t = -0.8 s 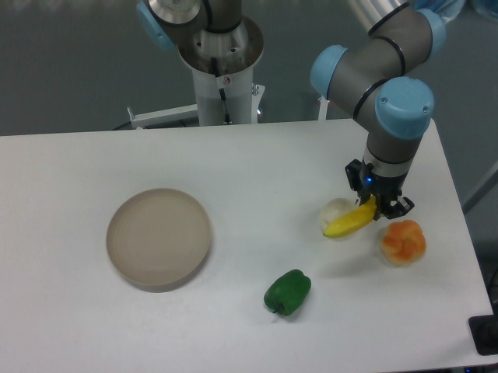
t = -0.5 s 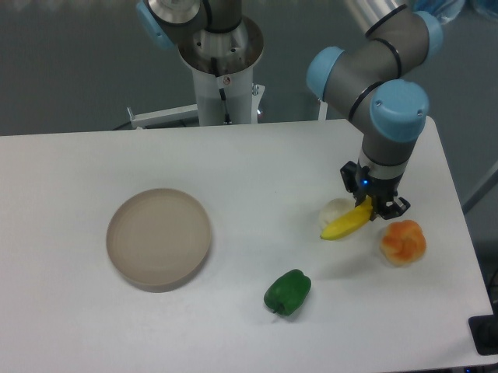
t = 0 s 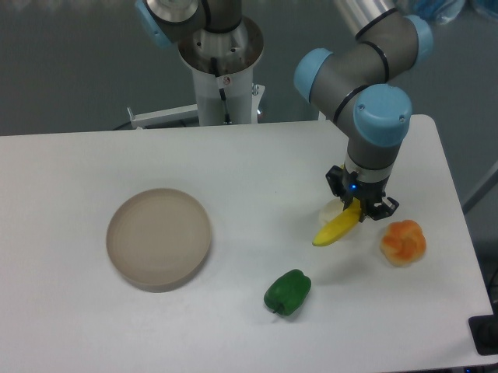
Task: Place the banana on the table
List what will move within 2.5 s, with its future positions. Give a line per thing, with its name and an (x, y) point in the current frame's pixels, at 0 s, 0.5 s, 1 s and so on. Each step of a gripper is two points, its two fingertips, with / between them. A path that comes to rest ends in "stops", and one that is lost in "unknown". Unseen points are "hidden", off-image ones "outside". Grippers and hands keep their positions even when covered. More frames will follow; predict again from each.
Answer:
yellow banana: (347, 213) (310, 211) (273, 209) (255, 219) (251, 222) (251, 222)
gripper: (357, 214)/(355, 213) (323, 202)/(321, 202) (283, 208)/(279, 207) (265, 219)/(258, 217) (284, 223)/(246, 212) (333, 229)/(292, 212)

